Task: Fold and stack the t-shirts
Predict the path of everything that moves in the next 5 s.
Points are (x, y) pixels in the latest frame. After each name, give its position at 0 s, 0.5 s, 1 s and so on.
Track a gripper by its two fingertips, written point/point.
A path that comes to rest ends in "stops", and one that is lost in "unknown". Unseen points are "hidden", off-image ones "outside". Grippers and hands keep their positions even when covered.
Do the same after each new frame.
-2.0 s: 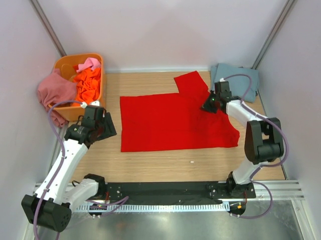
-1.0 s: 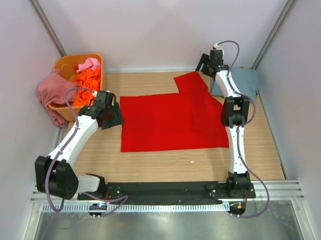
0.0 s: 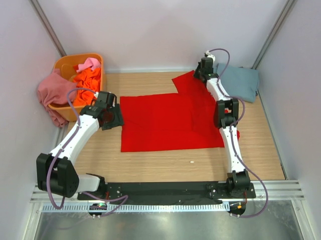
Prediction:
red t-shirt: (177, 119) (177, 119) (177, 119) (177, 119) (177, 119) (177, 119) (177, 119) (177, 120) (178, 124) (179, 127) (180, 128)
robot's left gripper: (112, 127)/(122, 124) (116, 119)/(126, 116) (121, 100)/(128, 98) (116, 97)/(123, 94) (121, 96)/(123, 95) (123, 96)/(123, 96) (123, 94)/(123, 94) (121, 98)/(121, 98) (120, 104)/(120, 104) (121, 109)/(121, 109) (119, 112)/(119, 112)
robot's right gripper: (194, 74)/(194, 74) (195, 77)/(195, 77) (194, 76)/(194, 76) (193, 76)/(193, 76) (193, 75)/(193, 75) (193, 76)/(193, 76) (194, 73)/(194, 73) (202, 66)/(202, 66) (209, 88)/(209, 88) (217, 99)/(217, 99) (225, 107)/(225, 107)

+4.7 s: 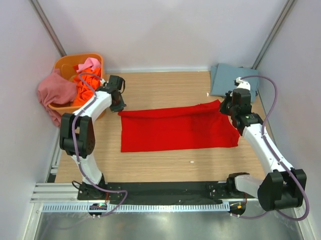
robot's left gripper: (120, 111)/(120, 111) (120, 113)/(120, 113) (107, 123)/(120, 120) (115, 119)/(125, 116) (125, 123)/(134, 121) (111, 125)/(122, 124) (111, 128)/(121, 128) stops
robot's right gripper: (222, 105)/(222, 105) (227, 111)/(227, 111) (224, 120)/(238, 128) (210, 114)/(219, 118) (206, 109)/(213, 111) (207, 113)/(214, 114) (209, 115)/(211, 116) (211, 116)/(211, 116) (208, 114)/(216, 116) (209, 114)/(215, 115) (211, 115)/(211, 115)

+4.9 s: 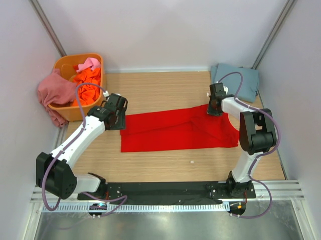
red t-shirt: (181, 129) (181, 129) (181, 129) (181, 129) (180, 128) (177, 127) (174, 126) (169, 131) (171, 132) (174, 133) (174, 129)
robot's left gripper: (110, 128)/(121, 127) (110, 128)/(120, 127) (110, 128)/(120, 127) (109, 127)/(120, 127) (111, 127)/(122, 127) (125, 126)/(134, 126) (130, 138)/(139, 137) (168, 167)/(178, 169) (162, 172)/(175, 174) (147, 162)/(161, 164) (138, 157)/(151, 158)
robot's right gripper: (211, 114)/(212, 115) (212, 116)/(212, 116) (210, 120)/(210, 120) (205, 131)/(205, 131) (196, 139)/(209, 142) (198, 127)/(213, 131) (188, 110)/(202, 113) (156, 101)/(168, 99) (162, 96)/(175, 95) (159, 97)/(173, 97) (155, 90)/(169, 90)

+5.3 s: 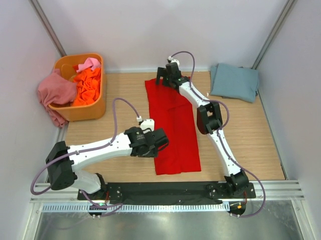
red t-shirt: (174, 125) (174, 125) (174, 125) (173, 125) (173, 125) (173, 125) (172, 126) (170, 126) (169, 119) (169, 110) (169, 109)
robot's left gripper: (139, 153)/(152, 153) (144, 157)/(156, 158) (154, 165)/(164, 166) (159, 170)/(161, 170) (153, 170)/(161, 170) (152, 168)/(157, 168) (154, 169)/(154, 169) (148, 169)/(148, 169) (146, 148)/(146, 148) (148, 125)/(148, 125) (149, 110)/(149, 110)
robot's right gripper: (156, 82)/(169, 83) (171, 70)/(187, 72) (197, 134)/(210, 137) (194, 160)/(203, 163) (193, 167)/(199, 169) (196, 167)/(200, 168) (196, 167)/(196, 167) (196, 168)/(196, 168) (187, 142)/(187, 142) (192, 119)/(192, 119) (191, 111)/(191, 111)

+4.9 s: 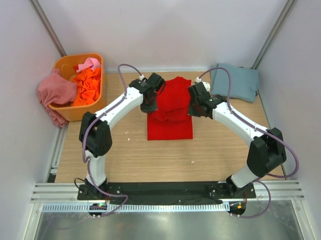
robot's left gripper: (149, 113)/(150, 113) (145, 107)/(148, 106) (141, 113)/(146, 113) (149, 121)/(156, 120) (150, 121)/(157, 120) (154, 124)/(159, 123) (155, 123)/(155, 123) (151, 118)/(151, 118) (150, 110)/(151, 110) (137, 93)/(145, 91) (145, 113)/(148, 113)
robot's right gripper: (191, 113)/(191, 113) (184, 99)/(199, 103) (189, 105)/(204, 109) (193, 116)/(203, 120) (193, 118)/(197, 120) (194, 119)/(194, 119) (194, 119)/(194, 119) (192, 110)/(192, 110) (188, 107)/(192, 108) (188, 90)/(198, 93) (185, 115)/(187, 115)

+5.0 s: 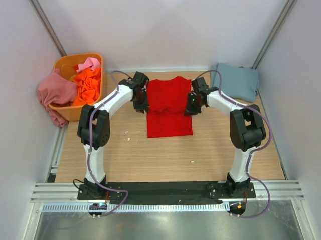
red t-shirt: (169, 107) (169, 107) (169, 107) (169, 108) (169, 108) (169, 108) (171, 112) (169, 122) (169, 120) (169, 119) (169, 116)
robot's left gripper: (145, 113)/(148, 113) (148, 104)/(151, 103) (135, 118)/(145, 115) (141, 136)/(153, 134) (142, 139)/(152, 137) (148, 136)/(150, 135) (149, 140)/(149, 140) (143, 139)/(143, 139) (145, 117)/(145, 117) (148, 108)/(148, 108) (149, 98)/(149, 98)
robot's right gripper: (185, 115)/(187, 115) (182, 100)/(185, 100) (188, 110)/(200, 113) (187, 133)/(197, 136) (191, 134)/(192, 134) (190, 135)/(190, 135) (187, 138)/(187, 138) (195, 140)/(195, 140) (194, 121)/(194, 121) (194, 110)/(194, 110) (193, 104)/(193, 104)

